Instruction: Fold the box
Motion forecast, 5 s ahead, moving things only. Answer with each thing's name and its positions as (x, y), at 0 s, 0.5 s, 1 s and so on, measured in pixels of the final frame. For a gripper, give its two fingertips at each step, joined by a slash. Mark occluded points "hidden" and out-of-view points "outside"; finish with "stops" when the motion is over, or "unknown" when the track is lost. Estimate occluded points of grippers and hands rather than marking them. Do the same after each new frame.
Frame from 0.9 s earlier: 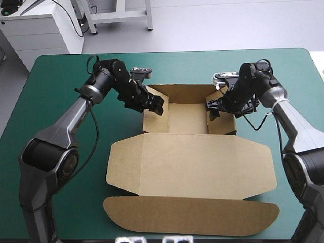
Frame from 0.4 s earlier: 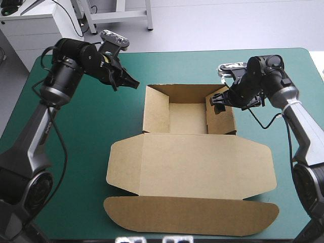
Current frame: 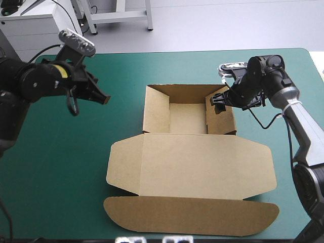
brown cardboard box: (190, 158) (190, 158) (190, 158) (192, 156) (213, 133) (262, 116) (270, 116) stops
left gripper: (93, 86)/(96, 82) (69, 145)/(72, 141) (61, 177)/(64, 174) (62, 178)/(65, 174) (64, 175)/(67, 172) (66, 171)/(69, 167) (68, 171)/(71, 167) (71, 168)/(74, 165) (74, 166)/(77, 162) (77, 163)/(80, 159) (84, 167)/(87, 163)
right gripper: (216, 113)/(215, 110) (215, 114)/(215, 111) (213, 119)/(226, 115) (221, 119)/(225, 116) (249, 96)/(252, 94) (314, 98)/(317, 97) (322, 105)/(323, 104) (315, 92)/(322, 92) (307, 75)/(320, 78) (271, 68)/(284, 70) (241, 107)/(246, 108)

